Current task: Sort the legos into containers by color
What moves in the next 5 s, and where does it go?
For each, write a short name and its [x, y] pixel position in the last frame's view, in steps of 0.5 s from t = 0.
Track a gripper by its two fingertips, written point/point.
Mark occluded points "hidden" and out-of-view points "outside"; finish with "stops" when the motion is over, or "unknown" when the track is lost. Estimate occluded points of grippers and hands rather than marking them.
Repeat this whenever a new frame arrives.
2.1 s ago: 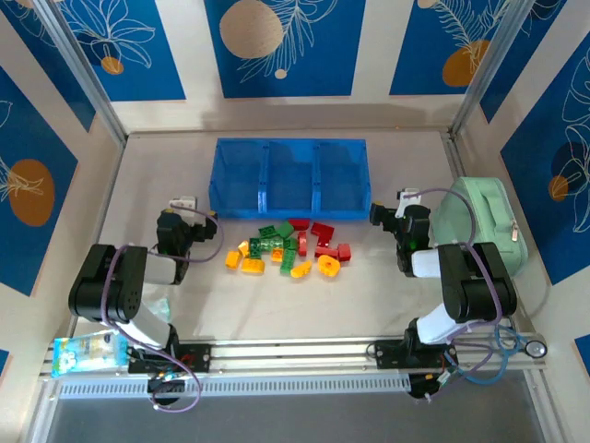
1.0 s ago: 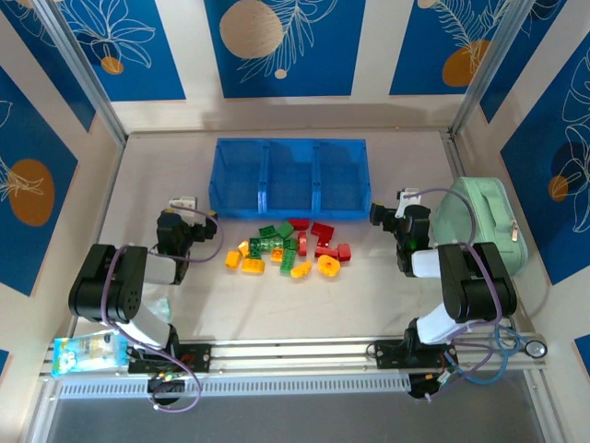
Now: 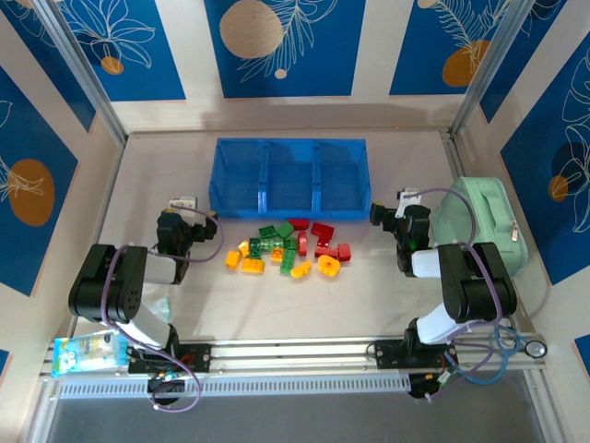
small yellow brick: [232, 259] [232, 259] [232, 259] [232, 259] [232, 259] hidden hidden hidden hidden [241, 194] [242, 186]
robot's left gripper: [178, 211]/[209, 213] [154, 183]/[189, 178] [193, 207]/[222, 205] [223, 243]/[246, 242] [224, 256]/[243, 255] [225, 262]/[242, 262] [226, 259]/[235, 259] [232, 206]/[241, 205] [230, 186]/[238, 185] [227, 186]/[245, 184] [218, 180]/[238, 178]
robot's right gripper: [380, 204]/[411, 206] [380, 171]/[414, 172] [360, 206]/[386, 213] [347, 222]/[369, 224] [341, 229]/[362, 230] [339, 228]/[359, 230] [340, 228]/[359, 229] [339, 229]/[357, 231] [338, 238]/[357, 238] [332, 248]/[352, 246] [323, 267]/[342, 262]

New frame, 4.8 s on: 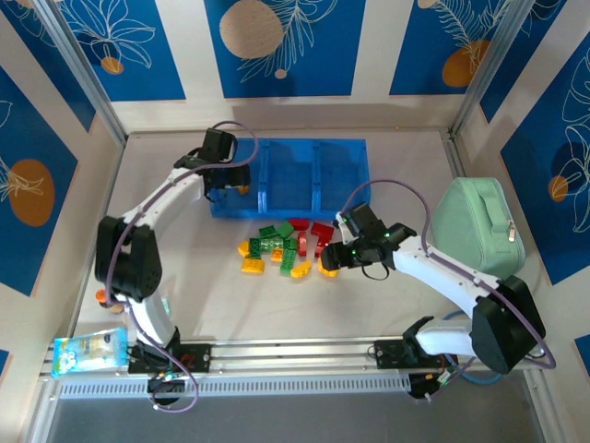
round yellow brick: [328, 266] [328, 266] [328, 266] hidden hidden hidden hidden [236, 199] [232, 196] stops
robot's left gripper: [223, 178]/[242, 176] [210, 213]/[229, 211] [199, 242]/[219, 239] [199, 242]/[218, 239] [198, 254]/[217, 251] [203, 263]/[221, 261] [200, 269]/[218, 266] [199, 270]/[217, 267] [200, 266]/[219, 263] [218, 263]/[238, 263] [238, 260]/[259, 262]
robot's right gripper: [327, 261]/[347, 256] [322, 272]/[340, 264] [324, 272]/[343, 263] [324, 271]/[338, 265] [305, 248]/[319, 242] [257, 212]/[270, 206] [231, 199]/[243, 193] [230, 201]/[245, 193] [229, 195]/[248, 184] [267, 196]/[293, 185] [311, 218]/[339, 213]

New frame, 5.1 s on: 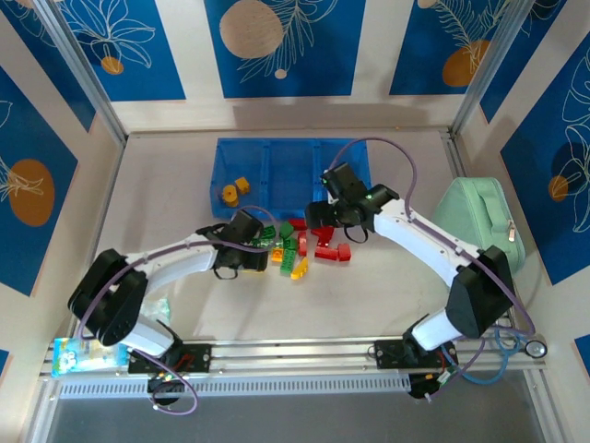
long yellow brick: [253, 266] [253, 266] hidden hidden hidden hidden hidden [245, 193] [248, 201] stops
robot's left gripper: [239, 259]/[260, 262] [243, 262]/[264, 265] [244, 262]/[265, 265] [246, 263]/[263, 266] [241, 248]/[258, 251] [225, 185]/[240, 184] [232, 177]/[249, 177] [227, 170]/[250, 170] [214, 183]/[238, 182] [200, 240]/[223, 237] [198, 246]/[221, 242]
robot's right gripper: [314, 218]/[342, 214] [321, 219]/[349, 217] [321, 221]/[348, 219] [322, 222]/[349, 220] [326, 218]/[352, 217] [333, 224]/[360, 224] [336, 231]/[363, 232] [329, 237]/[356, 235] [309, 242]/[330, 238] [288, 255]/[301, 251] [288, 260]/[297, 257]

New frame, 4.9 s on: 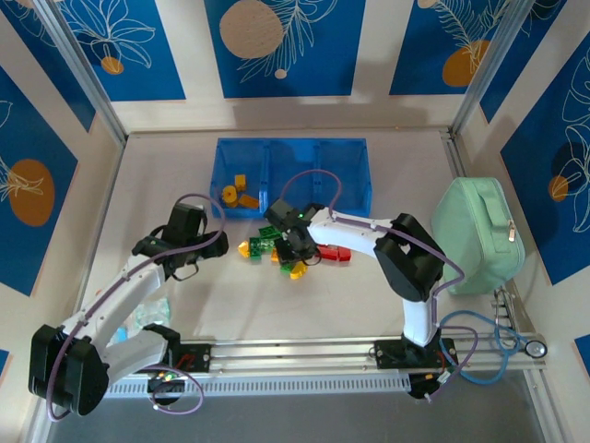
curved yellow brick: [300, 269] [302, 275] [305, 281] stops
long green brick: [288, 261] [296, 262] [305, 264] [304, 244] [303, 220] [301, 197] [290, 190] [288, 198] stops
robot's left gripper: [198, 246]/[221, 242] [198, 250]/[220, 246] [198, 250]/[221, 246] [198, 249]/[220, 245] [199, 249]/[221, 245] [203, 257]/[225, 254] [208, 268]/[230, 265] [208, 268]/[230, 265] [219, 255]/[241, 253] [231, 252]/[252, 251] [229, 254]/[250, 253]
robot's right gripper: [288, 259]/[298, 256] [297, 264]/[304, 262] [308, 262]/[321, 259] [303, 267]/[318, 264] [308, 264]/[316, 263] [298, 202]/[308, 201] [286, 190]/[294, 188] [283, 196]/[298, 192] [293, 192]/[311, 189] [303, 231]/[317, 229] [299, 245]/[311, 243]

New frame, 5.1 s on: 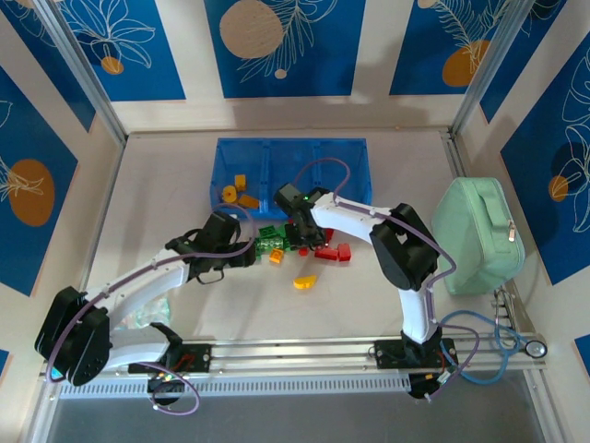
narrow red brick: [302, 244] [307, 229] [345, 185] [339, 188] [334, 192] stops
robot's left gripper: [229, 255]/[250, 254] [229, 254]/[250, 253] [234, 254]/[255, 254] [239, 252]/[260, 253] [259, 234]/[279, 237] [275, 223]/[292, 229] [277, 225]/[294, 233] [284, 231]/[294, 236] [287, 208]/[295, 212] [280, 176]/[289, 179] [280, 170]/[295, 174]
robot's right gripper: [299, 246]/[310, 244] [306, 230]/[312, 229] [343, 186]/[350, 187] [336, 190]/[351, 191] [333, 177]/[353, 178] [352, 210]/[371, 213] [362, 220]/[380, 224] [362, 221]/[378, 225] [363, 224]/[379, 227] [361, 230]/[376, 233] [356, 233]/[373, 236]

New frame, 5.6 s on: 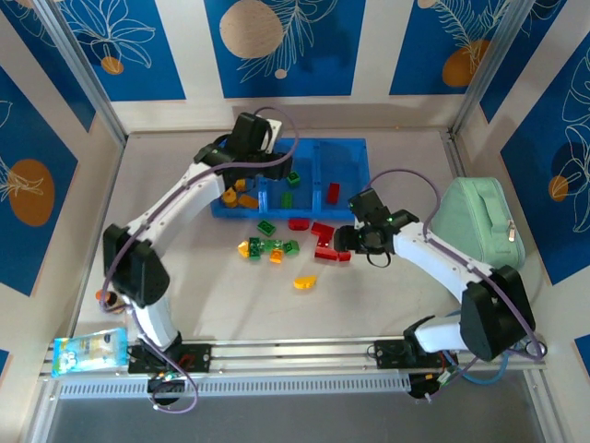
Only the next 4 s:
small red brick: [344, 252] [344, 252] [344, 241] [344, 213] [343, 186] [341, 186] [345, 194] stops
long red brick: [326, 253] [322, 255] [319, 256] [317, 258] stops
robot's left gripper: [268, 160]/[287, 165] [246, 210]/[264, 214] [237, 221]/[255, 224] [237, 227]/[254, 229] [241, 251]/[258, 254] [238, 253]/[255, 255] [239, 254]/[256, 257] [245, 253]/[263, 256] [263, 252]/[281, 256]
robot's right gripper: [342, 244]/[363, 244] [340, 249]/[357, 249] [343, 254]/[358, 254] [344, 238]/[354, 237] [339, 185]/[348, 185] [339, 184]/[348, 183] [338, 186]/[352, 186] [345, 174]/[361, 175] [346, 220]/[362, 221]

